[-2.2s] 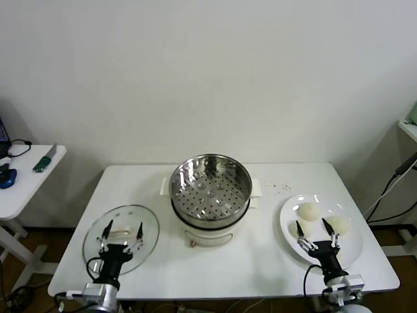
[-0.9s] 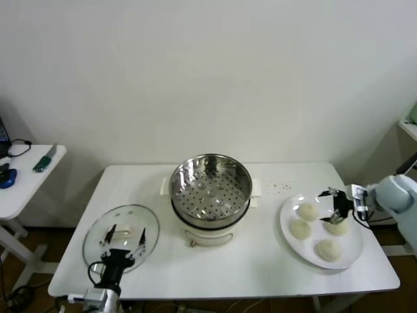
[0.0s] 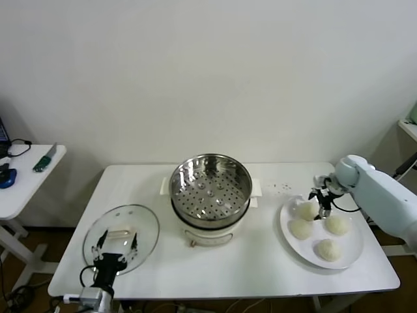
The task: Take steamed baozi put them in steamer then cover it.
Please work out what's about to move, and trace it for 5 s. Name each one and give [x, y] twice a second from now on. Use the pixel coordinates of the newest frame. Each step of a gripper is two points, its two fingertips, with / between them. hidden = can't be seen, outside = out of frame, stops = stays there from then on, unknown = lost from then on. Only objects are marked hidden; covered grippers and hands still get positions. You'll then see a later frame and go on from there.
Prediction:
white baozi: [308, 211] [307, 210] [305, 203] [292, 173] [254, 153] [221, 158] [212, 174] [212, 178] stops
robot's left gripper: [107, 232]/[135, 234] [106, 233]/[134, 235] [105, 235]/[133, 237] [105, 237]/[134, 239] [107, 239]/[135, 241] [106, 239]/[134, 241] [105, 242]/[133, 244] [104, 244]/[132, 245] [103, 244]/[132, 246] [106, 243]/[134, 244] [102, 246]/[131, 246]
robot's right gripper: [309, 202]/[315, 222] [308, 203]/[314, 221] [308, 198]/[314, 215] [284, 158]/[296, 174] [237, 141]/[256, 150] [208, 161]/[228, 163] [203, 177]/[222, 177] [203, 175]/[225, 175] [216, 153]/[239, 162] [271, 164]/[284, 185] [300, 201]/[308, 223]

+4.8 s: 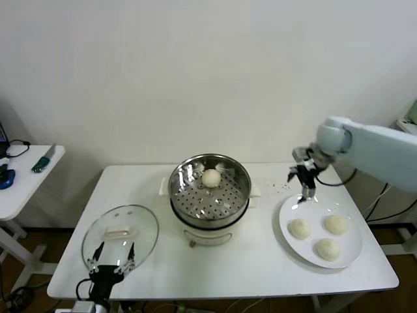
white baozi: [300, 229] [300, 229] [300, 229] [300, 223] [296, 197] [263, 163] [218, 163] [196, 187] [192, 196] stops
robot's left gripper: [104, 243]/[132, 244] [101, 248]/[130, 248] [101, 251]/[130, 251] [102, 253]/[130, 252] [107, 253]/[136, 254] [119, 252]/[147, 256] [120, 252]/[148, 257] [117, 252]/[145, 256] stops
robot's right gripper: [294, 189]/[303, 211] [302, 214]/[310, 236] [299, 220]/[306, 242] [300, 221]/[305, 239] [296, 191]/[301, 209] [260, 150]/[263, 168] [214, 156]/[217, 174] [196, 182]/[199, 200] [195, 185]/[200, 206] [216, 168]/[222, 188] [272, 177]/[280, 199]

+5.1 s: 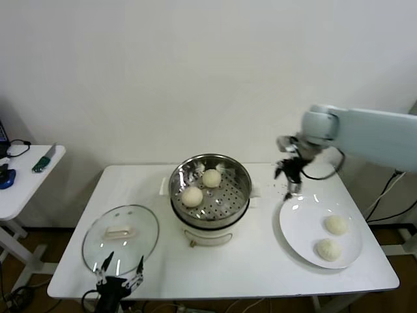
white baozi: [328, 250] [328, 250] [328, 250] [328, 250] [307, 217] [286, 185] [248, 172] [220, 190] [217, 207] stops
robot's left gripper: [113, 253]/[142, 257] [110, 258]/[139, 261] [109, 259]/[138, 262] [109, 261]/[138, 264] [110, 260]/[139, 264] [113, 260]/[142, 264] [113, 260]/[142, 264] [108, 263]/[137, 266] [110, 263]/[139, 266] [110, 262]/[139, 266] [113, 258]/[142, 262]
robot's right gripper: [283, 184]/[291, 206] [317, 218]/[327, 242] [326, 235]/[337, 259] [326, 241]/[336, 263] [324, 234]/[334, 253] [288, 183]/[305, 197] [231, 164]/[253, 168] [208, 196]/[230, 194] [206, 211]/[229, 208] [206, 203]/[231, 200] [234, 172]/[259, 180]

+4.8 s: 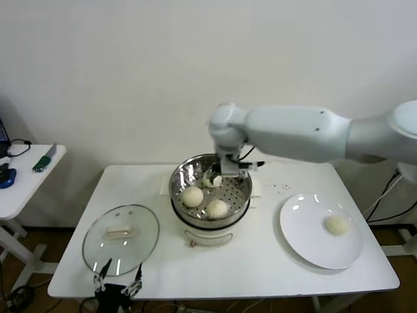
white baozi: [336, 225] [336, 225] [336, 225] [336, 225] [336, 225] [334, 225] [323, 208] [311, 191] [293, 171] [250, 164] [231, 179]
robot's left gripper: [111, 261]/[140, 264] [116, 252]/[144, 257] [118, 249]/[147, 254] [119, 252]/[147, 258] [120, 255]/[148, 260] [121, 255]/[149, 261] [121, 256]/[149, 261] [124, 254]/[152, 260] [135, 252]/[163, 260] [139, 250]/[167, 258] [134, 251]/[162, 258]
robot's right gripper: [217, 184]/[243, 185] [269, 168]/[288, 187] [320, 199]/[332, 222] [339, 216]/[348, 239] [339, 215]/[347, 238] [334, 214]/[343, 236] [334, 218]/[342, 237] [330, 205]/[336, 223] [292, 166]/[296, 183] [251, 159]/[254, 176] [232, 173]/[236, 190]

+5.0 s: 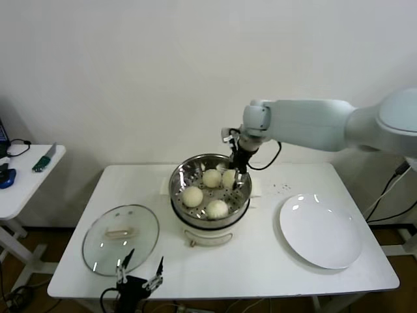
white baozi: [231, 179] [233, 190] stops
robot's left gripper: [134, 251]/[162, 258] [131, 251]/[159, 258] [130, 252]/[158, 259] [129, 250]/[157, 256] [123, 242]/[152, 247] [114, 233]/[144, 239] [104, 221]/[127, 235] [108, 222]/[119, 238] [111, 220]/[118, 236] [112, 213]/[117, 229] [113, 210]/[118, 224]
robot's right gripper: [232, 173]/[236, 190] [233, 180]/[237, 199] [232, 176]/[236, 196] [231, 154]/[233, 176] [242, 138]/[234, 160] [266, 141]/[250, 159] [304, 169]/[283, 180] [322, 201]/[299, 208] [326, 217]/[302, 223] [326, 223]/[302, 228] [322, 225]/[299, 230]

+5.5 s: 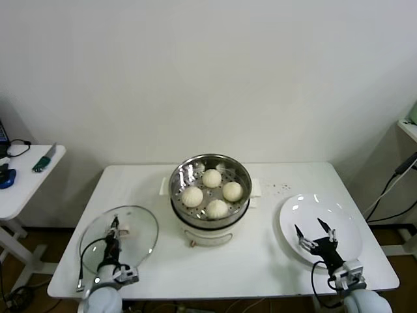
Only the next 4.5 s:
glass lid with white handle: [119, 241] [108, 232] [98, 222] [117, 199] [152, 183] [180, 181] [207, 182] [211, 183] [211, 185] [210, 186]
robot's left gripper: [116, 217]/[118, 222] [112, 216]/[113, 217] [95, 200]/[96, 202] [107, 174]/[107, 176] [146, 159]/[147, 161] [181, 152]/[182, 154] [204, 156]/[205, 158] [211, 160]/[211, 162] [208, 161]/[209, 162] [207, 163]/[208, 165]
robot's right gripper: [320, 220]/[296, 225] [320, 217]/[296, 223] [319, 214]/[296, 221] [317, 207]/[295, 216] [316, 206]/[294, 215] [323, 210]/[300, 218] [327, 214]/[304, 221] stops

